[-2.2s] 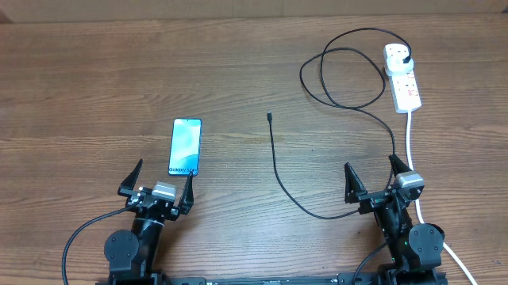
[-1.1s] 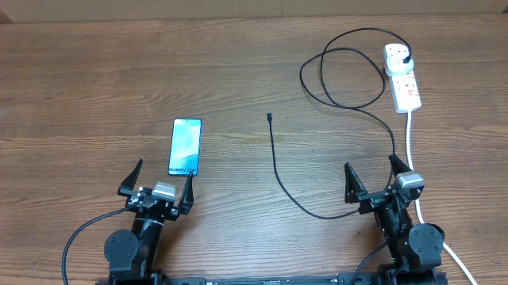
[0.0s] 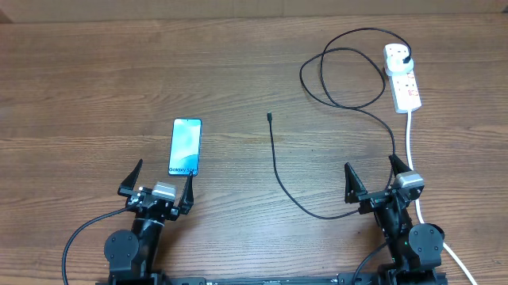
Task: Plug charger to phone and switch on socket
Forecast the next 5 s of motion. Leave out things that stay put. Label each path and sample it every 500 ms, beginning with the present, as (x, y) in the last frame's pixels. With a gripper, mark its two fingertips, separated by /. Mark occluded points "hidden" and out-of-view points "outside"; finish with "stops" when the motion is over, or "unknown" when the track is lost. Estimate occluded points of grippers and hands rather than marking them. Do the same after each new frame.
robot's left gripper: (143, 161)/(186, 172) (143, 161)/(186, 172) (143, 161)/(186, 172) (143, 161)/(186, 172) (142, 162)/(185, 171) (138, 165)/(182, 170) (131, 134)/(176, 138) (135, 106)/(178, 104) (150, 107)/(189, 102) (169, 129)/(204, 129) (171, 136)/(205, 137)

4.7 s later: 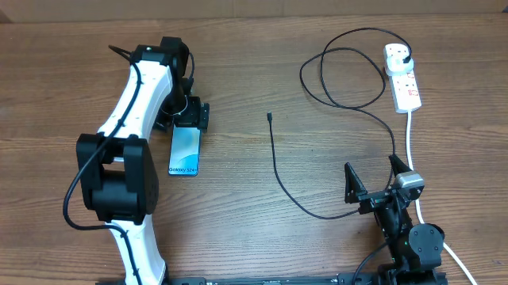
robot's left gripper: (169, 130)/(203, 130) (172, 142)/(205, 143) (163, 143)/(197, 144) (166, 146)/(199, 147) (167, 146)/(197, 146) (169, 152)/(198, 147) (170, 144)/(198, 142) (170, 143)/(197, 142) stops

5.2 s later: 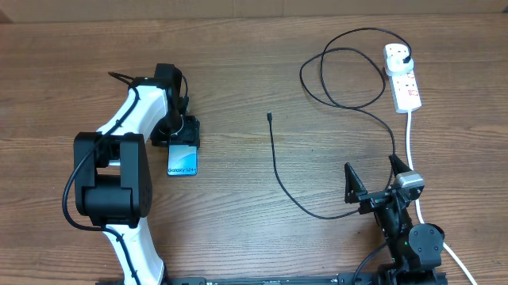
blue-screen smartphone: (183, 147) (183, 150) (182, 139) (182, 139) (190, 137) (206, 132) (217, 127) (225, 122) (237, 117) (245, 111) (240, 107)
robot's left gripper: (172, 146)/(195, 146) (171, 149)/(194, 148) (170, 136)/(192, 135) (170, 136)/(192, 135) (172, 135)/(194, 133) (196, 130)/(215, 120) (211, 126)/(227, 112) (216, 124)/(232, 109) (229, 123)/(241, 104) (240, 117)/(246, 92) (235, 113)/(240, 88)
robot's right gripper: (349, 165)/(390, 156) (349, 165)/(390, 156) (349, 165)/(390, 156) (349, 165)/(390, 156) (349, 165)/(390, 156) (349, 165)/(390, 156) (349, 165)/(390, 156) (343, 168)/(382, 156) (335, 167)/(369, 156) (328, 155)/(360, 149) (320, 145)/(346, 144)

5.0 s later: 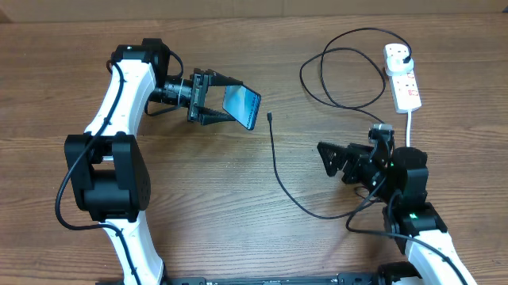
blue-screen smartphone: (241, 106) (227, 117) (219, 123) (235, 112) stops
robot's left gripper: (236, 113)/(240, 88) (220, 129)/(229, 107) (212, 132)/(223, 111) (222, 124)/(222, 124) (216, 126)/(216, 125) (212, 128)/(214, 124) (213, 126)/(213, 126) (213, 126)/(213, 126) (213, 125)/(213, 125) (207, 115)/(207, 115) (200, 95)/(210, 92)
robot's right gripper: (320, 146)/(348, 145) (279, 124)/(302, 127) (248, 129)/(264, 132) (233, 138)/(250, 144) (233, 135)/(250, 142) (230, 132)/(247, 138) (230, 133)/(248, 139) (238, 127)/(256, 133) (272, 120)/(292, 128) (276, 118)/(297, 126) (282, 117)/(303, 127)

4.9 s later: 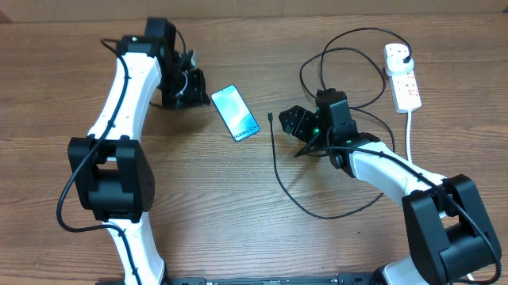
robot's left gripper: (204, 101)/(207, 100) (195, 69)/(231, 65) (236, 73)/(275, 75) (222, 76)/(260, 65) (223, 108)/(255, 93) (226, 124)/(256, 109) (223, 126)/(254, 112) (221, 128)/(252, 114) (214, 128)/(246, 122) (213, 117)/(246, 115) (219, 119)/(244, 114)

